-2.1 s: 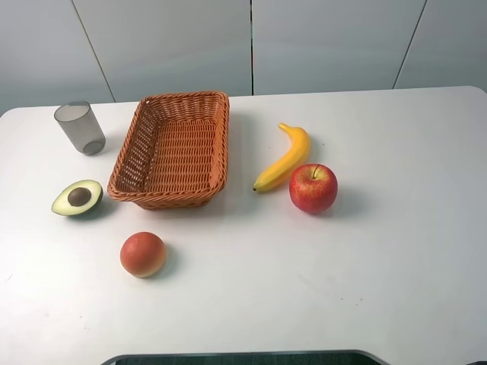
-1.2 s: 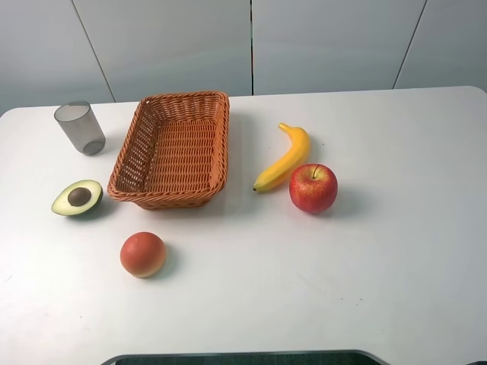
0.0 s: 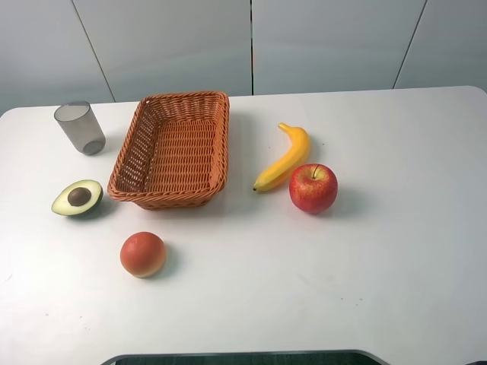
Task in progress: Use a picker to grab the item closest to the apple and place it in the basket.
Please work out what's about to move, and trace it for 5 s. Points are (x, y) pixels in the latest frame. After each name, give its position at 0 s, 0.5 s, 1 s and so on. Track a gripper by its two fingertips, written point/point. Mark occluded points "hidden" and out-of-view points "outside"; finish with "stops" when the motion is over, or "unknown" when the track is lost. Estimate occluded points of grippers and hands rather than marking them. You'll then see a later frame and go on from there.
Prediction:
yellow banana: (287, 159) (287, 159) (287, 159) (287, 159) (287, 159) (287, 159) (287, 159) (282, 160) (282, 159) (282, 141) (288, 111)
black robot gripper: outside outside (415, 127)/(472, 121) (318, 111)/(382, 104) (279, 118)/(332, 118) (275, 142)/(325, 143) (273, 151)/(319, 154) (283, 151)/(303, 154) (282, 151)/(302, 154) (282, 133)/(304, 137) (286, 102)/(311, 103)

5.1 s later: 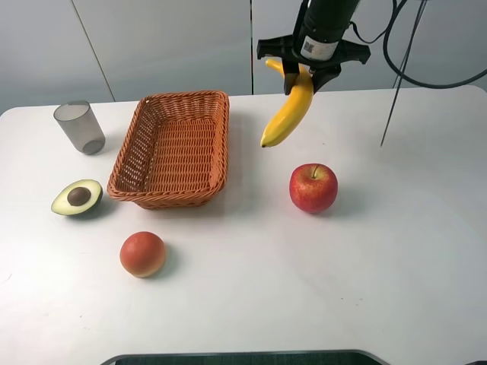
yellow banana: (291, 103) (225, 84) (180, 106) (174, 122) (179, 128) (184, 134) (189, 140) stops
black robot gripper: (287, 94)/(313, 94) (221, 73)/(247, 71) (176, 89)/(200, 88) (171, 105)/(194, 106) (198, 97)/(232, 93) (224, 88)/(271, 81) (250, 79)/(309, 68) outside outside outside outside

